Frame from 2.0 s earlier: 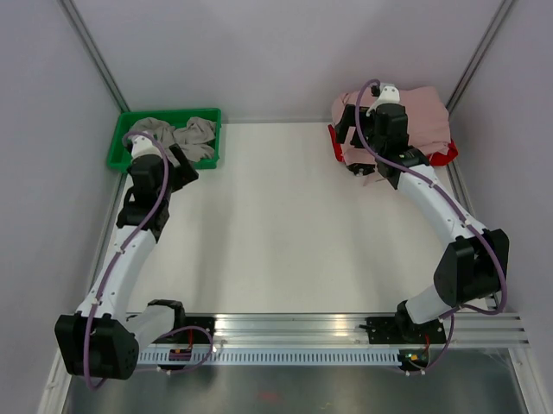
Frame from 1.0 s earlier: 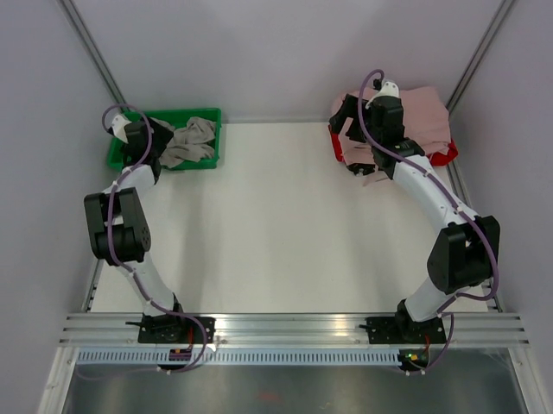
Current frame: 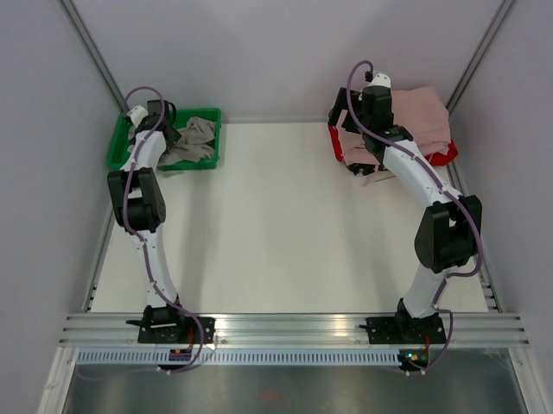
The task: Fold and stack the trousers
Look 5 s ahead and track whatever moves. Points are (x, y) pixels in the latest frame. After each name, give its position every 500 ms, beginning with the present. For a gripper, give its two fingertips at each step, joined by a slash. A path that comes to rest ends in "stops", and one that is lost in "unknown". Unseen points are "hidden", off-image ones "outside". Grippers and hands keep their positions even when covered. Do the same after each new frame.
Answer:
grey trousers: (177, 142) (182, 141) (187, 140) (250, 130) (288, 199) (278, 238) (278, 245) (278, 245) (278, 245) (278, 245) (279, 232)
robot's left gripper: (157, 159)/(171, 144) (168, 155)/(168, 155) (197, 121)/(197, 121) (266, 89)/(266, 89) (287, 145)/(287, 145) (292, 197)/(301, 202) (235, 191)/(263, 187) (245, 206)/(268, 204) (267, 214)/(286, 221) (283, 208)/(288, 210) (285, 203)/(285, 203)
robot's right gripper: (332, 114)/(358, 119) (333, 114)/(360, 119) (348, 103)/(376, 109) (395, 117)/(428, 128) (412, 144)/(444, 159) (373, 166)/(402, 173) (355, 170)/(380, 175) (311, 202)/(332, 202) (308, 212)/(324, 211) (308, 223)/(317, 222) (311, 208)/(311, 208)

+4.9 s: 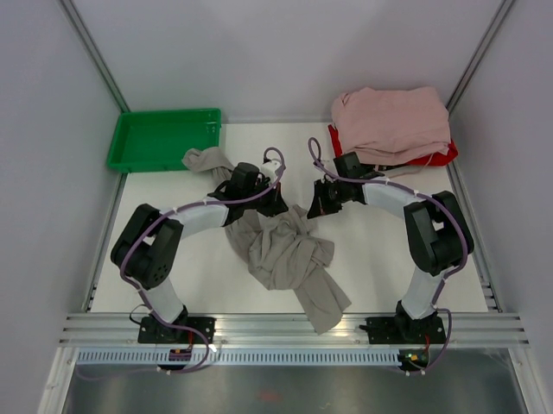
grey trousers: (278, 244) (281, 203) (283, 165) (282, 148) (287, 184) (292, 222) stops
robot's left gripper: (287, 208)/(287, 208) (260, 126)/(260, 126) (238, 85)/(238, 85) (220, 41)/(220, 41) (270, 127)/(270, 127) (271, 211)/(283, 224) (285, 181)/(301, 197) (315, 200)/(331, 214) (317, 208)/(325, 213) (303, 198)/(303, 198) (292, 187)/(292, 187)
robot's right gripper: (309, 216)/(309, 216) (345, 131)/(345, 131) (368, 77)/(368, 77) (369, 40)/(369, 40) (356, 93)/(356, 93) (346, 180)/(346, 180) (339, 184)/(339, 184) (345, 182)/(345, 182) (354, 183)/(354, 183) (339, 193)/(350, 195) (334, 222)/(351, 222)

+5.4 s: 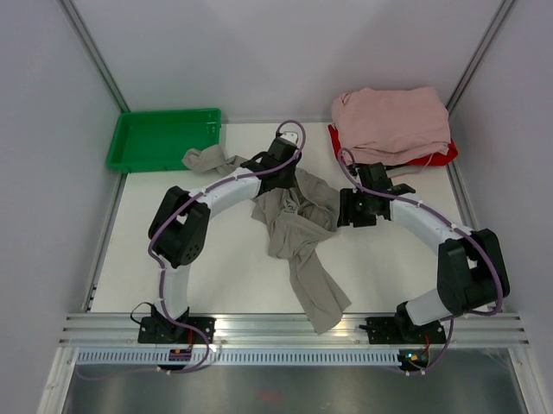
grey trousers: (290, 221) (290, 220) (291, 196) (287, 178) (277, 175) (281, 184) (310, 217) (323, 224) (330, 221) stops
robot's left gripper: (291, 181)/(291, 181) (291, 180)/(291, 180) (285, 157)/(285, 157) (234, 38)/(234, 38) (206, 32)/(206, 32) (302, 97)/(302, 97) (379, 184)/(379, 184) (417, 172)/(427, 175) (324, 146)/(349, 146) (262, 242)/(284, 249) (283, 255)/(303, 268)
robot's right gripper: (338, 225)/(353, 225) (331, 225)/(339, 225) (335, 171)/(335, 171) (368, 61)/(368, 61) (364, 82)/(364, 82) (357, 194)/(357, 194) (399, 248)/(399, 248) (415, 229)/(437, 249) (409, 178)/(438, 199) (371, 176)/(397, 189) (355, 161)/(381, 172)

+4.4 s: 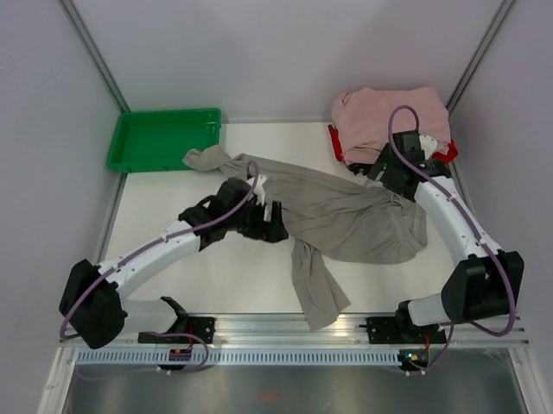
grey trousers: (330, 221) (330, 221) (326, 218) (320, 213) (316, 212) (305, 214) (301, 214) (307, 215) (317, 217) stops
robot's left gripper: (265, 229)/(287, 235) (278, 256)/(298, 267) (305, 248)/(311, 250) (233, 222)/(233, 222) (174, 202)/(174, 202) (140, 173)/(171, 184) (189, 173)/(219, 175) (191, 174)/(219, 172) (182, 167)/(208, 159) (190, 157)/(215, 156) (204, 154)/(207, 153)
robot's right gripper: (376, 178)/(402, 192) (355, 165)/(380, 176) (362, 151)/(388, 163) (353, 176)/(378, 185) (352, 186)/(377, 196) (354, 191)/(380, 200) (367, 205)/(390, 216) (386, 222)/(386, 222) (430, 238)/(430, 238) (422, 223)/(430, 230) (421, 217)/(429, 225)

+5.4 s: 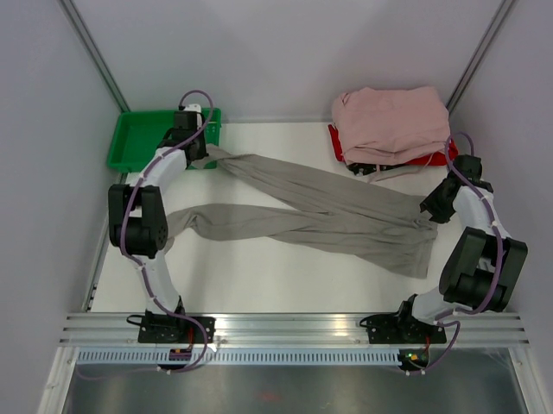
grey trousers: (317, 217) (305, 218) (308, 224) (308, 224) (308, 225) (308, 225) (308, 225) (308, 225) (308, 225) (307, 223) (303, 216)
robot's left gripper: (199, 151)/(199, 151) (164, 156)/(164, 156) (161, 187)/(161, 187) (162, 180)/(162, 180) (158, 188)/(158, 188) (160, 194)/(161, 194) (144, 210)/(168, 195) (154, 210)/(177, 199) (158, 208)/(180, 210) (161, 213)/(168, 213) (155, 167)/(155, 167)
robot's right gripper: (422, 211)/(430, 218) (422, 206)/(429, 212) (422, 202)/(430, 208) (417, 192)/(433, 201) (415, 197)/(429, 204) (424, 200)/(424, 200) (424, 200)/(424, 200) (424, 200)/(424, 200) (424, 200)/(424, 200) (426, 198)/(426, 198) (429, 178)/(429, 178)

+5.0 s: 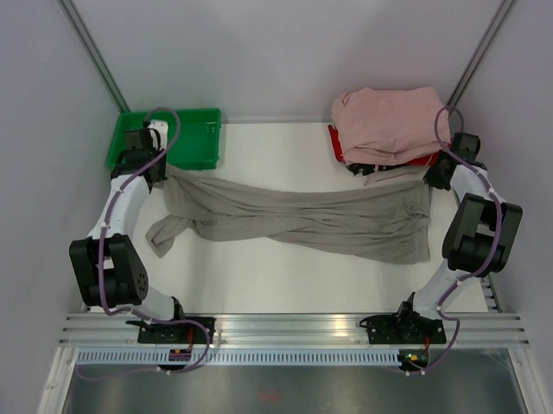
grey trousers: (302, 217) (313, 171) (321, 160) (345, 184) (342, 222) (333, 224) (330, 221) (331, 231) (332, 251) (332, 237) (328, 236)
robot's left gripper: (156, 171)/(156, 171) (119, 131)/(119, 131) (81, 97)/(81, 97) (12, 87)/(12, 87) (88, 126)/(88, 126) (144, 176)/(144, 176) (141, 186)/(141, 186) (96, 185)/(96, 185) (116, 221)/(116, 221) (131, 199)/(131, 199) (141, 198)/(141, 198)
robot's right gripper: (428, 182)/(428, 182) (476, 104)/(476, 104) (515, 91)/(515, 91) outside (495, 143)/(495, 143) (458, 174)/(458, 174) (457, 178)/(457, 178) (510, 192)/(510, 192) (509, 210)/(509, 210) (473, 203)/(473, 203) (456, 194)/(456, 194)

